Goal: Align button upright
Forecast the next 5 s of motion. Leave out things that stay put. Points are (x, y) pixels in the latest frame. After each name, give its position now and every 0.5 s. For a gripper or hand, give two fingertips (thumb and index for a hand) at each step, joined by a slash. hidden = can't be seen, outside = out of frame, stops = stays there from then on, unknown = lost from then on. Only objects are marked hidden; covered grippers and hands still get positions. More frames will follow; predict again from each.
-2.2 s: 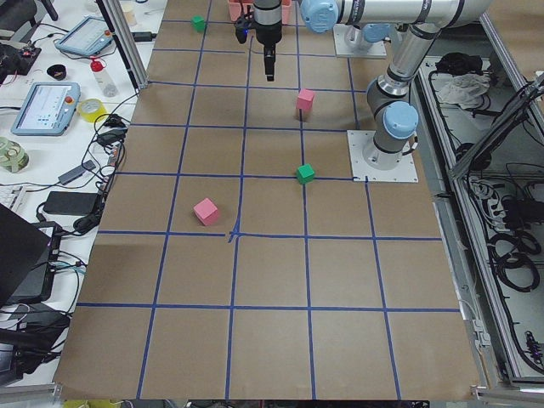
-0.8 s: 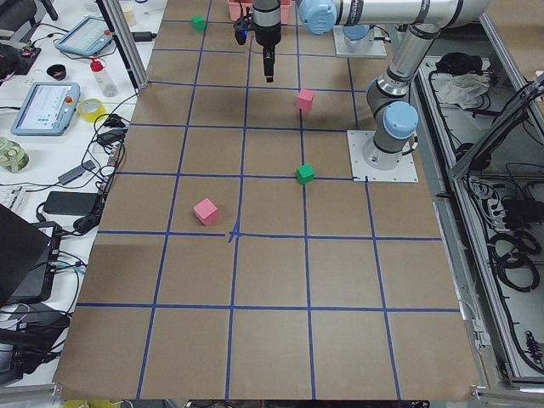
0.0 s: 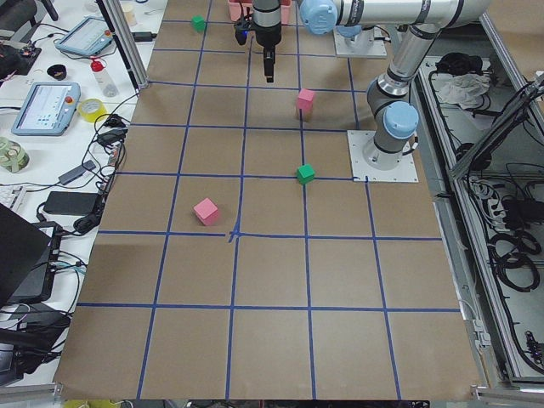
robot's right gripper: (262, 6)/outside (262, 10)/(262, 1) (262, 12)/(262, 2) (261, 12)/(262, 3) (260, 14)/(261, 5) (261, 15)/(261, 6) (261, 14)/(261, 9) (261, 12)/(261, 8) (260, 6)/(260, 2) outside (243, 13)/(243, 8)

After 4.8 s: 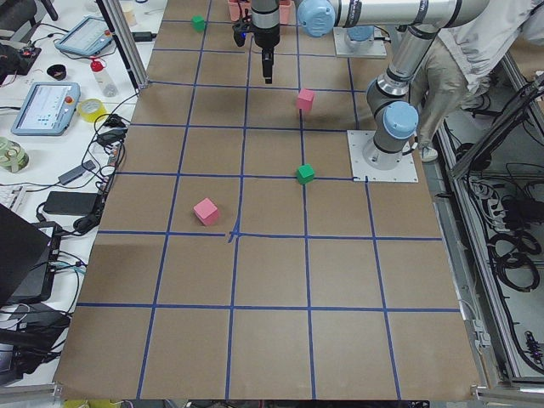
yellow-capped black push button: hidden (246, 35) (251, 60) (255, 74) (258, 83) (259, 87) stops
robot's left gripper: (269, 84)/(270, 66) (269, 84)/(270, 66) (269, 84)/(270, 66) (269, 84)/(270, 66) (269, 84)/(270, 66) (270, 85)/(270, 66) (269, 85)/(270, 67) (268, 87)/(268, 68) (267, 92)/(267, 74) (256, 101)/(258, 83) (241, 98)/(244, 81)
robot's right gripper: (244, 4)/outside (246, 35)/(246, 30) (249, 67)/(248, 62) (253, 87)/(252, 82) (255, 92)/(254, 87) (256, 92)/(255, 87) (256, 93)/(256, 86) (251, 83)/(251, 72) (252, 33)/(252, 22) outside outside

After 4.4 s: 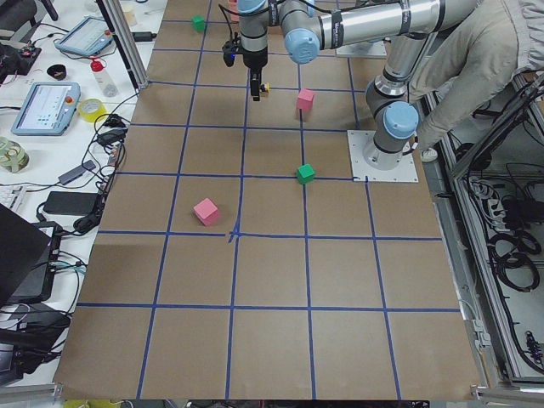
yellow-capped black push button: (260, 88) (260, 88) (260, 88) (260, 88) (260, 88) (260, 88) (260, 88) (259, 86) (256, 79) (254, 76) hidden
robot's left gripper: (258, 100)/(260, 82) (244, 100)/(247, 82) (232, 84)/(237, 68) (249, 74)/(251, 58) (263, 81)/(262, 65) (267, 94)/(265, 78) (268, 96)/(267, 82) (267, 93)/(266, 86) (265, 84)/(263, 77) (263, 73)/(257, 68) (261, 68)/(253, 65)

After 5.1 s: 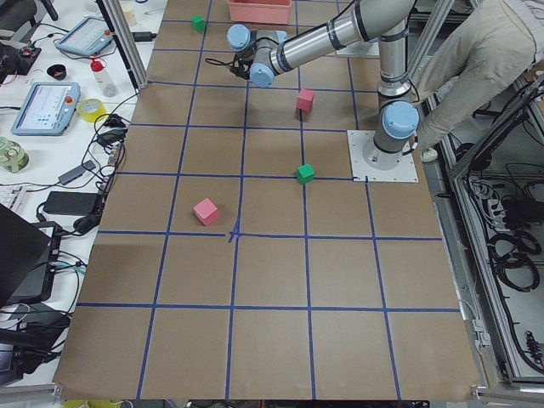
hand on the left: outside outside outside outside outside outside (498, 51)/(494, 56) (478, 104)/(473, 107) (458, 157)/(453, 159) outside outside
hand on the right: outside outside outside outside outside outside (517, 57)/(522, 64) (510, 107)/(510, 114) (502, 157)/(499, 164) outside outside
robot's left gripper: (262, 67)/(255, 63) (266, 63)/(258, 61) (266, 69)/(257, 67) (266, 73)/(257, 72) (266, 74)/(256, 73) (267, 77)/(249, 75) (253, 82)/(233, 75) (240, 101)/(227, 86) (238, 89)/(230, 72) (239, 77)/(237, 59) (244, 71)/(246, 52)

